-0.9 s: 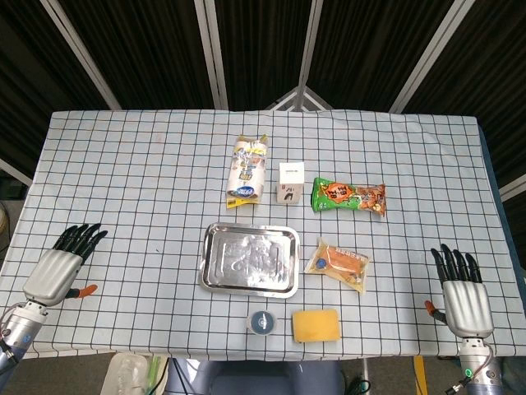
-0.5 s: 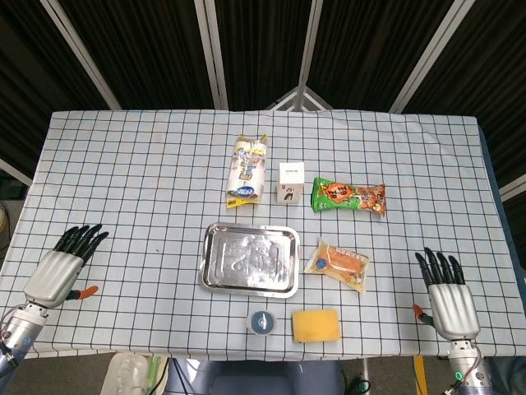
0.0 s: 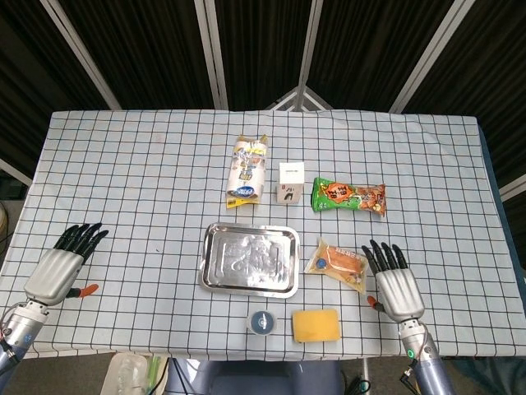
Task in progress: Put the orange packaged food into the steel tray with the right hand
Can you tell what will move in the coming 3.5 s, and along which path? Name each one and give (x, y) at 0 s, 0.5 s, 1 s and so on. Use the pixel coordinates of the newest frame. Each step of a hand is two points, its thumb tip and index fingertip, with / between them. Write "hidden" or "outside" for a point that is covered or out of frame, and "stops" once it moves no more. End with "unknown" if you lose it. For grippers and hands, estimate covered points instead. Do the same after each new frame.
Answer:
orange packaged bread: (338, 265) (338, 265) (334, 267) (309, 262) (256, 261) (238, 263) stops
right robot hand: (368, 297)/(363, 246) (342, 288)/(335, 239) (334, 282)/(329, 244) (313, 272)/(306, 240) (262, 273)/(251, 239) (250, 272)/(233, 225) (310, 267)/(299, 215) (389, 289)/(388, 238)

